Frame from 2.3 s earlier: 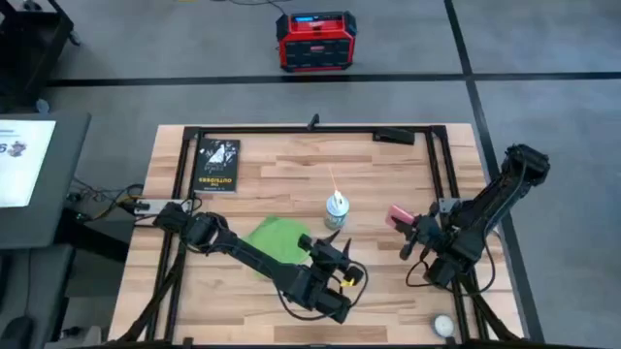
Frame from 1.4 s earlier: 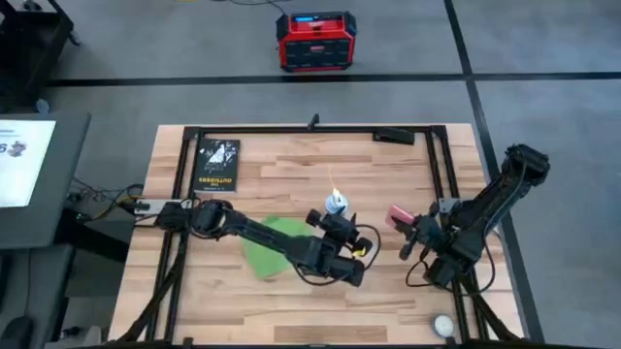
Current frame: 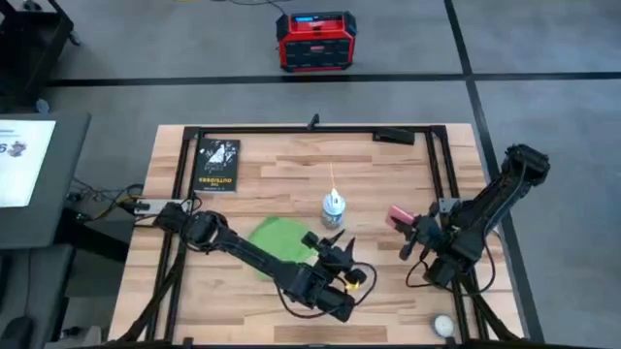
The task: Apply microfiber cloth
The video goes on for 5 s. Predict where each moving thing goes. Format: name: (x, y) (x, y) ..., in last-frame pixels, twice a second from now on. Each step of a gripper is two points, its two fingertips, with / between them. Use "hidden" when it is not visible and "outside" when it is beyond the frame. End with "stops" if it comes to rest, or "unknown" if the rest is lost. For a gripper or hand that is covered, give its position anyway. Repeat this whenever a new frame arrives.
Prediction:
left gripper: (345, 229)/(355, 237) (335, 214)/(345, 221) (326, 209)/(337, 216) (321, 220)/(332, 227) (345, 221)/(355, 230) (369, 222)/(378, 233) (393, 223)/(402, 236) (376, 206)/(381, 219) (336, 213)/(341, 225) (323, 249)/(328, 259) (340, 235)/(344, 244)

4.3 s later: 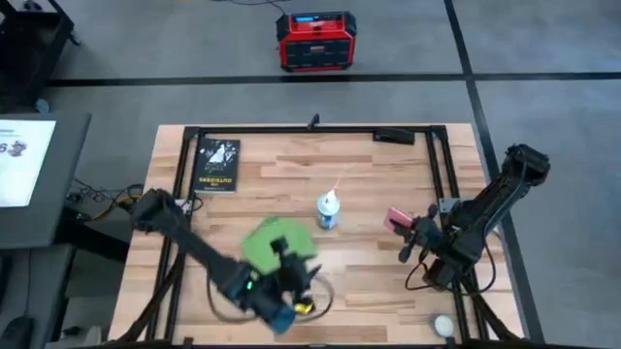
pink sponge: (399, 221) (398, 220) (398, 219) (398, 218) (398, 217) (398, 216) (398, 216) (398, 215) (398, 215) (396, 207) (394, 198)
left gripper: (316, 255)/(322, 265) (334, 240)/(338, 250) (346, 223)/(349, 232) (326, 215)/(330, 221) (321, 221)/(324, 227) (336, 215)/(340, 220) (314, 205)/(318, 208) (330, 223)/(334, 229) (329, 201)/(333, 206) (317, 207)/(321, 212) (304, 214)/(310, 218)
right gripper: (390, 220)/(396, 218) (389, 219)/(395, 217) (388, 218)/(395, 216) (389, 217)/(395, 215) (389, 216)/(395, 214) (389, 215)/(395, 213) (389, 214)/(395, 213) (389, 214)/(395, 212) (389, 214)/(395, 212) (387, 205)/(394, 203) (386, 195)/(392, 193)

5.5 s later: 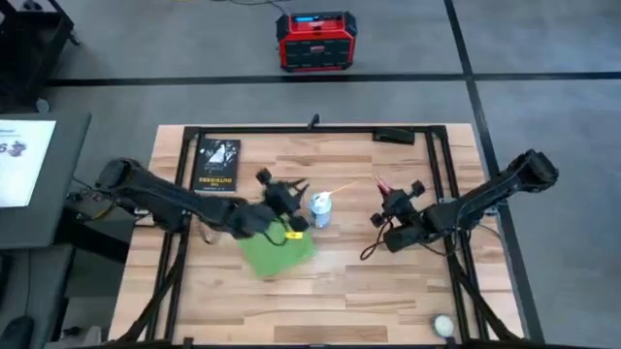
pink sponge: (384, 188) (383, 184) (383, 182) (383, 181) (384, 182) (388, 181) (390, 179) (389, 179) (391, 177) stops
left gripper: (307, 178)/(310, 184) (292, 157)/(294, 162) (297, 158)/(299, 162) (306, 165)/(309, 170) (313, 177)/(318, 181) (317, 185)/(323, 188) (319, 188)/(325, 191) (320, 189)/(326, 192) stops
right gripper: (378, 185)/(385, 184) (377, 181)/(384, 179) (375, 181)/(382, 179) (375, 182)/(382, 179) (378, 182)/(385, 179) (382, 178)/(389, 176) (383, 176)/(390, 174) (382, 177)/(389, 174) (383, 174)/(391, 172) stops

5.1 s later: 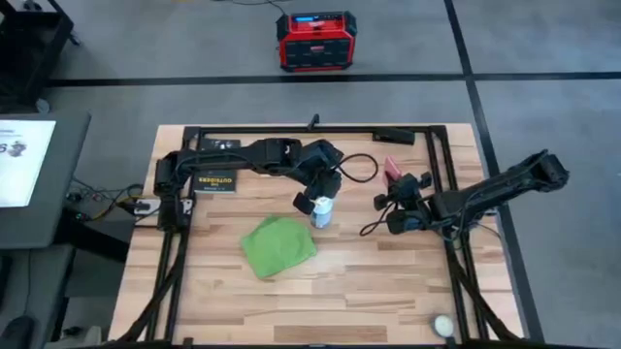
pink sponge: (392, 173) (392, 173) (392, 173) (391, 173) (391, 175) (390, 180) (390, 185) (390, 185) (392, 185) (394, 186) (398, 189)
left gripper: (323, 192)/(328, 195) (322, 195)/(326, 198) (321, 195)/(325, 198) (320, 196)/(324, 199) (320, 198)/(325, 201) (320, 200)/(325, 203) (321, 202)/(326, 205) (324, 199)/(329, 202) (322, 211)/(327, 214) (341, 191)/(342, 195) (325, 183)/(324, 187)
right gripper: (385, 172)/(392, 169) (385, 172)/(392, 169) (385, 172)/(392, 169) (385, 172)/(391, 169) (384, 175)/(391, 172) (384, 179)/(390, 176) (383, 182)/(390, 180) (383, 182)/(390, 180) (384, 182)/(391, 180) (387, 185)/(393, 182) (390, 188)/(397, 186)

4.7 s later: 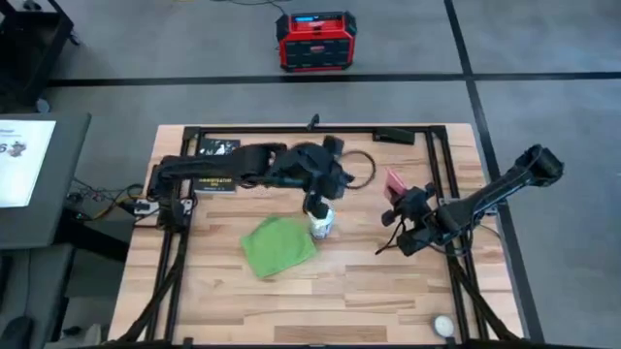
blue and white can with straw: (321, 221) (321, 221) (321, 221) (321, 221) (318, 215) (310, 201) (305, 192) stops
pink sponge: (396, 187) (399, 191) (398, 195) (396, 199) (395, 201) (394, 200) (393, 198) (392, 200) (392, 199) (392, 197) (387, 192)
left gripper: (353, 176)/(351, 182) (307, 187)/(306, 190) (305, 225)/(304, 228) (317, 248)/(316, 251) (333, 232)/(334, 234) (330, 202)/(334, 204) (335, 206)/(338, 208) (335, 228)/(338, 231) (311, 230)/(313, 233) (310, 215)/(310, 217) (316, 197)/(316, 200)
right gripper: (388, 186)/(395, 183) (391, 190)/(398, 187) (389, 194)/(396, 191) (387, 198)/(394, 195) (386, 201)/(393, 198) (386, 199)/(393, 197) (385, 198)/(391, 195) (383, 199)/(390, 196) (384, 197)/(390, 195) (384, 195)/(390, 193) (379, 190)/(386, 188)

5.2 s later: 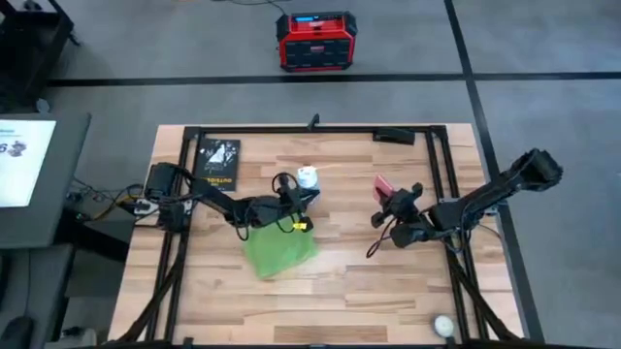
pink sponge: (384, 190) (381, 184) (378, 175) (377, 170) (376, 167) (377, 165) (377, 164) (373, 157) (369, 153) stops
left gripper: (319, 190)/(319, 193) (315, 179)/(315, 182) (300, 163)/(301, 167) (302, 162)/(306, 165) (311, 159)/(315, 162) (312, 161)/(316, 164) (314, 163)/(318, 166) (314, 164)/(318, 167) (315, 164)/(319, 167) (316, 164)/(320, 167) (311, 159)/(315, 162)
right gripper: (376, 188)/(383, 185) (373, 183)/(380, 180) (370, 174)/(377, 171) (370, 168)/(376, 166) (370, 166)/(376, 163) (370, 164)/(376, 161) (370, 163)/(376, 160) (366, 156)/(372, 153) (362, 152)/(368, 149) (358, 153)/(365, 150) (356, 153)/(363, 151)

